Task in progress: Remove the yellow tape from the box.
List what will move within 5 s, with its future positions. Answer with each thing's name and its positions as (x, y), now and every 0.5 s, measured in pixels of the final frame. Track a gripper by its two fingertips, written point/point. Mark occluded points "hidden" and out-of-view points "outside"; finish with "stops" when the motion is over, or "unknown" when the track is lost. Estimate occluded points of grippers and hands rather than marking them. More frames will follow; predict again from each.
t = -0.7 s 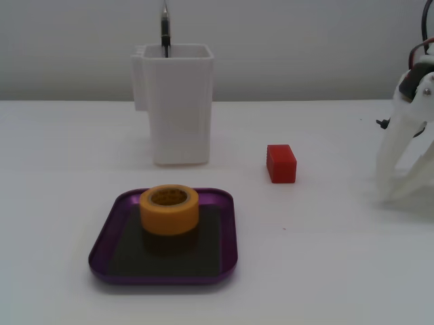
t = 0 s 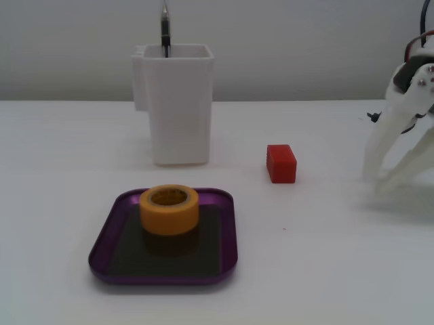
yellow tape roll: (170, 209) (170, 209) (170, 209) (170, 209) (170, 209) (175, 208) (170, 145) (197, 71) (264, 115) (281, 152) (298, 188)
white robot gripper: (368, 179)/(378, 192) (333, 153)/(357, 165) (297, 127)/(335, 137) (224, 151)/(276, 157) (176, 195)/(232, 197) (180, 209)/(219, 214) (180, 149)/(204, 161) (205, 78)/(229, 93) (269, 115)/(294, 124) (283, 138)/(313, 145) (296, 160)/(332, 166)

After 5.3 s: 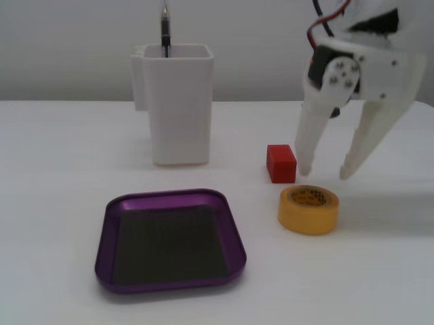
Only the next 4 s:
white robot gripper: (304, 174)/(343, 178) (328, 82)/(365, 100) (343, 169)/(377, 189) (345, 170)/(377, 190) (359, 177)/(378, 191) stops

